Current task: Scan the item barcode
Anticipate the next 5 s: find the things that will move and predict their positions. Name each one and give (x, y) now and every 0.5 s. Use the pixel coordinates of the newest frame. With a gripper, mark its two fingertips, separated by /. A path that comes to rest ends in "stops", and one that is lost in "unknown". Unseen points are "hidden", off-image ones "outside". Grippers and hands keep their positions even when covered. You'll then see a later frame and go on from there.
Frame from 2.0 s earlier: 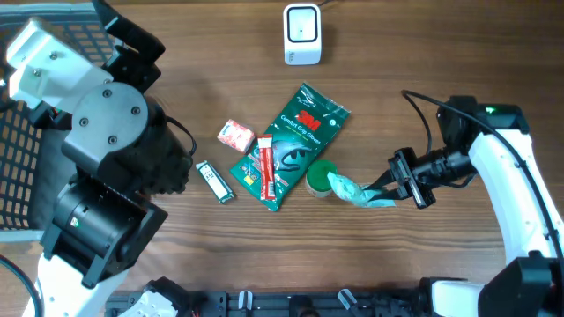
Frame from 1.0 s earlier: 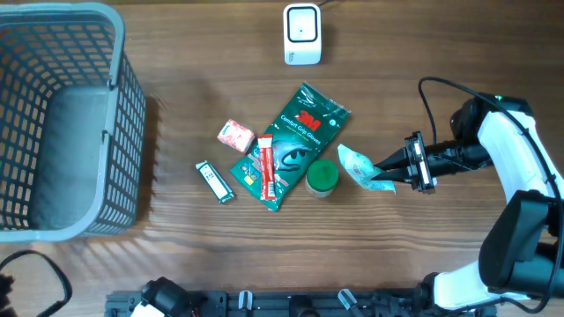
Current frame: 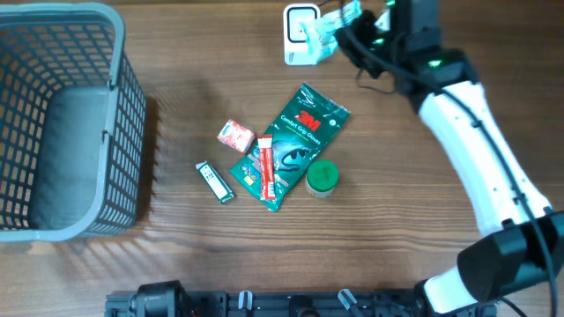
light teal soft packet: (330, 30) (324, 11) (432, 47) (553, 99) hidden hidden hidden hidden hidden hidden hidden
small jar with green lid: (322, 178) (322, 178) (322, 178) (322, 178) (322, 178) (322, 178) (326, 180) (330, 182) (335, 184) (359, 160) (360, 159)
robot's left gripper: outside outside outside outside outside (90, 189)/(156, 188) (122, 184)/(174, 179) (144, 188)/(192, 188) (158, 201)/(201, 199) stops
robot's right gripper: (338, 29)/(340, 31) (320, 12)/(321, 14) (491, 48)/(492, 50) outside (530, 56)/(539, 97) (347, 106)/(383, 125) (304, 149)/(348, 156) (306, 171)/(347, 177) (322, 183)/(346, 176) (330, 131)/(375, 119) (351, 139)/(357, 184)

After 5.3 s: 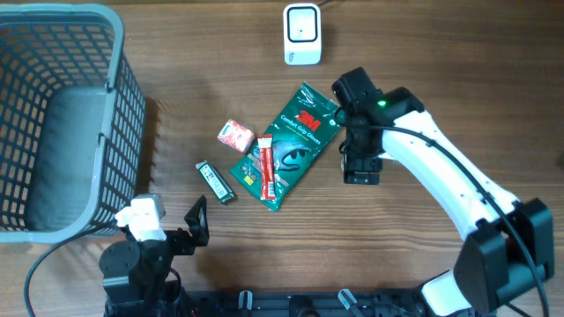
small jar with green lid: (360, 159) (357, 152) (352, 145) (342, 148) (334, 158) (330, 160) (322, 165) hidden hidden hidden hidden
robot's right gripper: (355, 135)/(356, 178) (351, 140)/(365, 167) (332, 143)/(375, 149) (351, 125)/(361, 164) (336, 124)/(360, 159) (328, 139)/(351, 174) (314, 154)/(334, 173) (312, 144)/(323, 164) (316, 62)/(344, 63) (294, 13)/(320, 13) (394, 17)/(420, 31)

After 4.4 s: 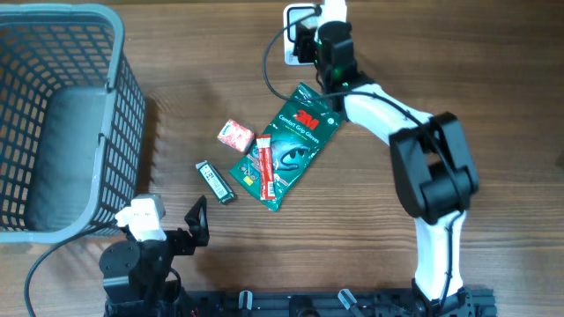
small jar with green lid: hidden hidden (530, 123) (544, 139) stops
red stick sachet: (265, 167) (265, 167) (265, 167) (265, 167) (265, 167) (267, 165) (273, 156) (280, 154) (306, 143) (316, 123) hidden
green 3M gloves package: (289, 146) (289, 146) (289, 146) (289, 146) (289, 146) (287, 147) (279, 152) (275, 152) (285, 154) stops
robot's right gripper: (297, 22)/(324, 21) (329, 16)/(356, 21) (536, 121)/(543, 149) outside (259, 157)/(298, 150) (254, 173)/(266, 169) (273, 152)/(281, 152) (275, 155)/(275, 155) (322, 141)/(323, 141) (344, 30)/(344, 30) outside

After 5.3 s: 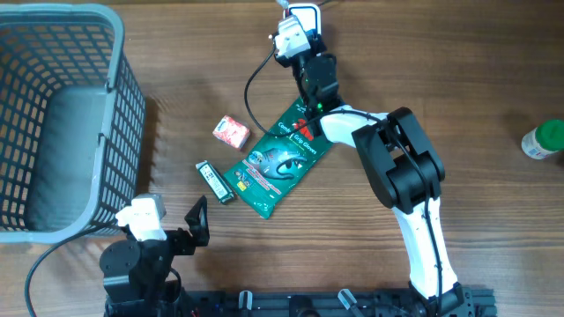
red stick sachet: (283, 4) hidden (514, 119) stops
small pink and white pack: (231, 132) (231, 132) (231, 132) (231, 132) (231, 132) (232, 129) (278, 120) (304, 159) (321, 84) (308, 13) (310, 13)
robot's right gripper: (287, 11)/(288, 11) (301, 10)/(302, 10) (522, 100)/(528, 103) (338, 71)/(362, 87) (230, 132)/(257, 130) (240, 134)/(241, 134) (293, 128)/(293, 129) (318, 173)/(318, 174) (333, 57)/(334, 57) (322, 13)/(324, 12) (350, 15)/(352, 15)

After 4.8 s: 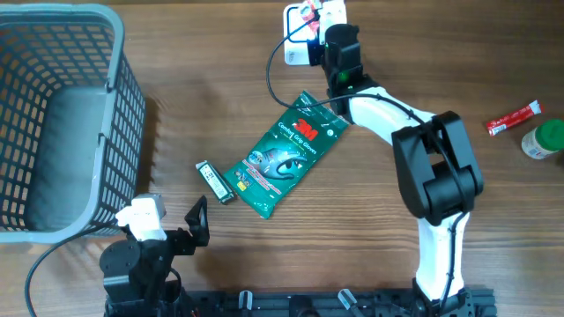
small pink and white pack: (310, 13) hidden hidden (516, 98) stops
robot's right gripper: (323, 22)/(324, 21) (488, 53)/(489, 53) (457, 51)/(490, 74) (244, 136)/(278, 128) (206, 177)/(229, 154) (201, 184)/(215, 167) (191, 190)/(209, 168) (201, 168)/(229, 150) (206, 193)/(217, 174) (208, 205)/(218, 188) (218, 195)/(222, 188)

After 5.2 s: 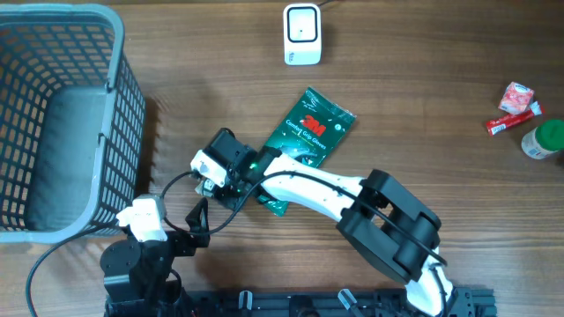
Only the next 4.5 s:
slim green and white pack: (214, 187) (205, 186) (222, 143) (359, 119) (382, 129) (367, 145) (364, 148) (362, 150) (320, 133) (276, 111)
robot's right gripper: (218, 198)/(222, 191) (209, 196)/(213, 189) (228, 151)/(233, 145) (352, 107)/(360, 108) (390, 122)/(396, 128) (352, 116)/(358, 131) (357, 106)/(391, 125) (358, 145)/(369, 156) (313, 129)/(316, 131) (239, 127)/(235, 120)

